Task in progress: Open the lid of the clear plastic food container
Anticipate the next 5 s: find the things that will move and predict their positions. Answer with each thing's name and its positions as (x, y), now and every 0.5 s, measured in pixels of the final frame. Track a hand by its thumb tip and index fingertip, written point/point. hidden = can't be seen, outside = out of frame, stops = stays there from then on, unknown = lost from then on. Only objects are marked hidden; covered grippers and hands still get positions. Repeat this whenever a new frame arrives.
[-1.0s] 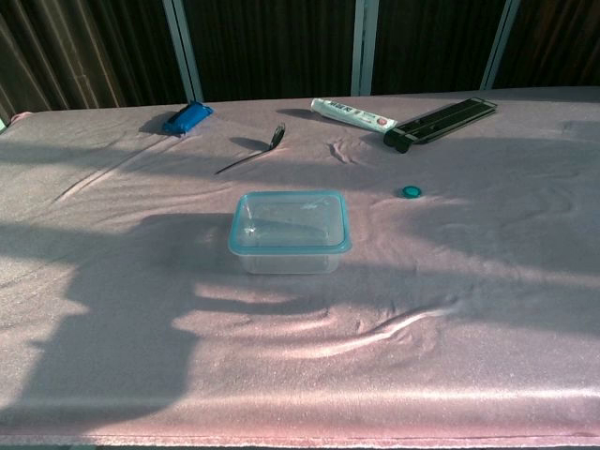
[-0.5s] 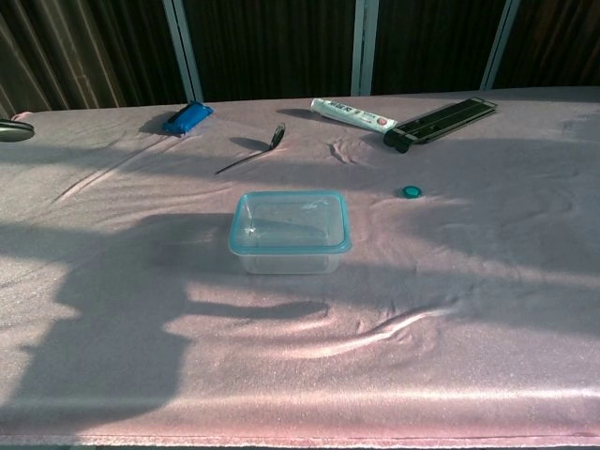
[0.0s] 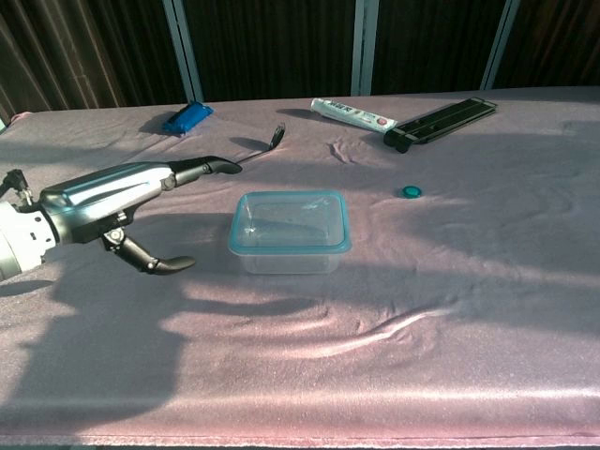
clear plastic food container: (291, 236) (291, 236) (291, 235) (294, 233) (303, 236) (323, 245) (331, 248) (329, 248) stops
blue-rimmed plastic lid: (290, 221) (290, 221) (290, 220) (293, 219) (303, 222) (323, 231) (331, 234) (329, 233) stops
left robot hand: (194, 262)/(241, 170) (247, 267)/(289, 188) (248, 258)/(287, 184) (254, 256)/(288, 182) (266, 261)/(299, 183) (285, 272)/(318, 190) (295, 275)/(326, 192) (293, 275)/(325, 193) (291, 277)/(322, 194) stops
right robot hand: outside outside outside outside outside (576, 258)/(508, 158) (458, 277)/(419, 228) (396, 277)/(372, 245) (378, 278)/(359, 249) (376, 273)/(365, 249) (374, 269)/(365, 245)

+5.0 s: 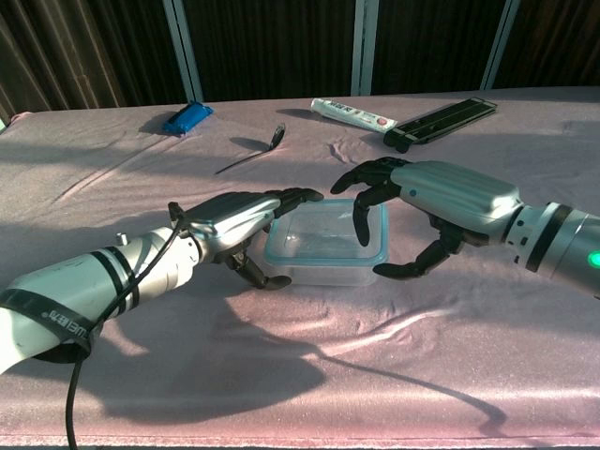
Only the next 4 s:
clear plastic food container: (326, 246) (325, 245) (325, 244) (331, 245) (344, 253) (345, 258) (348, 260) (353, 263) (353, 263)
blue-rimmed plastic lid: (326, 231) (325, 231) (324, 229) (330, 227) (342, 230) (343, 233) (348, 220) (376, 191) (440, 202)
left robot hand: (291, 280)/(322, 198) (290, 281)/(322, 199) (286, 284)/(320, 202) (285, 282)/(322, 208) (288, 287)/(332, 216) (286, 290)/(334, 218) (280, 279)/(325, 204) (258, 243)/(296, 163) (205, 227)/(238, 148)
right robot hand: (374, 269)/(365, 245) (371, 265)/(363, 240) (369, 256)/(363, 230) (373, 240)/(368, 215) (375, 231)/(371, 209) (368, 238)/(369, 221) (373, 226)/(392, 214) (399, 200)/(422, 190) (465, 221)/(473, 205)

